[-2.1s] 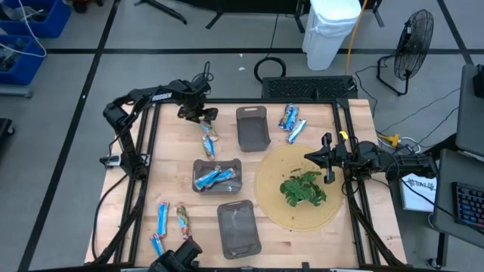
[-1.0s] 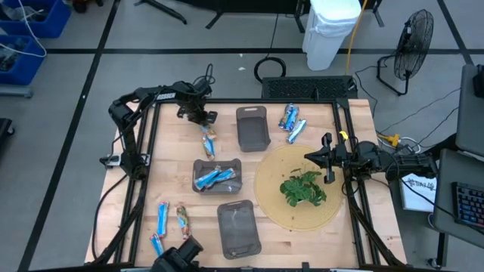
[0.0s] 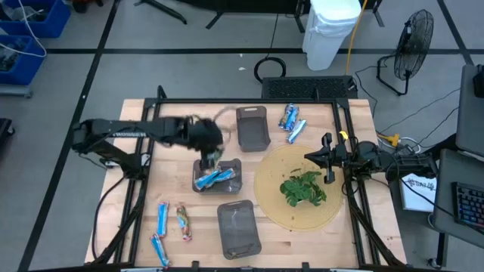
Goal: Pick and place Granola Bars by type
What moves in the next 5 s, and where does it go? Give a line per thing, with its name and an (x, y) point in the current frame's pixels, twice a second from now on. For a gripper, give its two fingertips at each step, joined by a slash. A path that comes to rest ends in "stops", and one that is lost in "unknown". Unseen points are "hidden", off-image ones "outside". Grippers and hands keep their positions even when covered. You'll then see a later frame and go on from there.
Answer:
tan and green granola bar: (215, 156) (218, 165) (221, 175) (225, 184) stops
light blue granola bar: hidden hidden hidden (208, 147) (208, 147) (208, 147) (209, 147) (210, 146) (212, 142) (216, 135) (217, 132)
robot's left gripper: (218, 147)/(218, 147) (220, 172)/(220, 172) (221, 177)/(221, 179) (225, 162)/(225, 166) (199, 137)/(202, 139) (201, 138)/(208, 141) (202, 147)/(209, 148) (205, 145)/(211, 147) (209, 141)/(209, 141) (213, 134)/(213, 134) (213, 129)/(213, 129)

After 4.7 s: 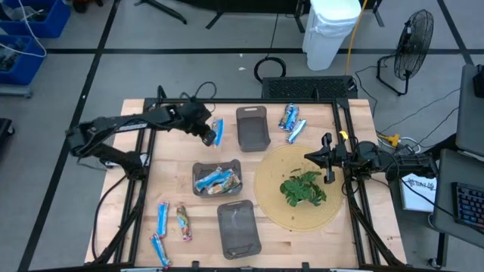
light blue granola bar: (217, 133) (216, 131) (213, 137) (210, 141) (208, 145) (208, 147) (207, 152) (206, 156) (206, 160) (210, 165) (214, 171)
robot's left gripper: (214, 131)/(214, 132) (213, 130)/(213, 130) (214, 135)/(214, 135) (208, 139)/(208, 139) (208, 143)/(208, 143) (208, 143)/(208, 143) (206, 150)/(206, 150) (206, 154)/(206, 154) (204, 159)/(204, 159) (212, 164)/(212, 164) (212, 168)/(212, 168)

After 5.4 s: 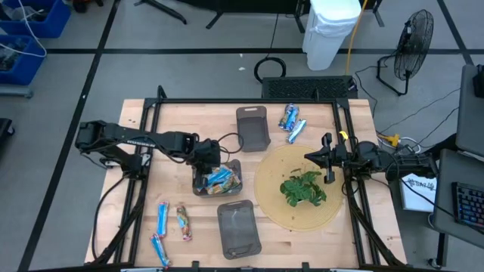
robot's left gripper: (212, 171)/(212, 171) (215, 170)/(215, 172) (215, 167)/(215, 169) (222, 158)/(221, 160) (207, 153)/(207, 155) (199, 153)/(199, 156) (193, 152)/(193, 155) stops
robot's right gripper: (304, 157)/(304, 157) (304, 157)/(304, 157) (304, 157)/(304, 157) (304, 157)/(304, 157) (304, 157)/(304, 157) (304, 157)/(304, 157) (304, 157)/(304, 157) (307, 153)/(307, 153) (307, 153)/(307, 153) (306, 154)/(306, 154) (309, 128)/(309, 128)

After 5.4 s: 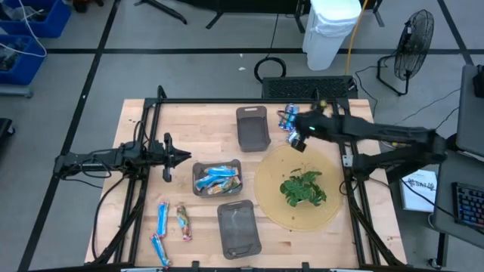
silver and blue granola bar: (296, 131) hidden hidden hidden hidden hidden hidden hidden (251, 138) stops
robot's right gripper: (294, 122)/(295, 122) (289, 137)/(292, 130) (286, 142)/(288, 135) (291, 138)/(293, 132) (291, 137)/(291, 137) (287, 127)/(287, 127) (276, 115)/(276, 115) (262, 119)/(262, 119) (258, 132)/(258, 132) stops

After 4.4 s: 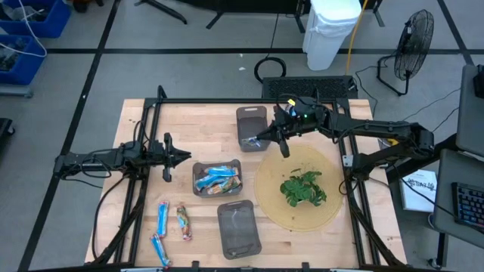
silver and blue granola bar: (252, 141) (252, 141) (249, 133) (248, 127) (248, 126) (250, 132) stops
robot's right gripper: (259, 134)/(259, 134) (259, 135)/(259, 135) (255, 127)/(255, 127) (248, 119)/(248, 119) (249, 118)/(249, 118) (249, 119)/(250, 116) (288, 102)/(291, 99) (297, 113)/(300, 110) (291, 108)/(300, 104) (293, 110)/(302, 107) (293, 114)/(301, 111)

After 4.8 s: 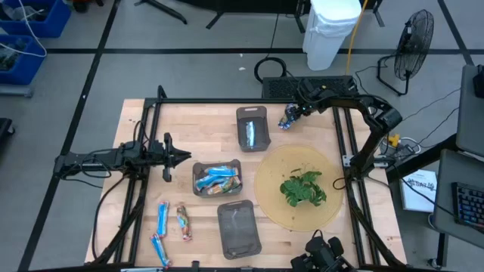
dark blue granola bar: (288, 116) (287, 116) (287, 116) (284, 117) (279, 124) (275, 140) (276, 155) (280, 161) (273, 152) (259, 139) (254, 131)
robot's right gripper: (293, 113)/(301, 110) (295, 113)/(299, 111) (297, 111)/(298, 111) (293, 104)/(293, 103) (280, 113)/(280, 113) (268, 133)/(268, 133) (271, 153)/(271, 152) (271, 154)/(271, 153) (270, 153)/(270, 152) (257, 126)/(257, 125) (252, 115)/(252, 114)

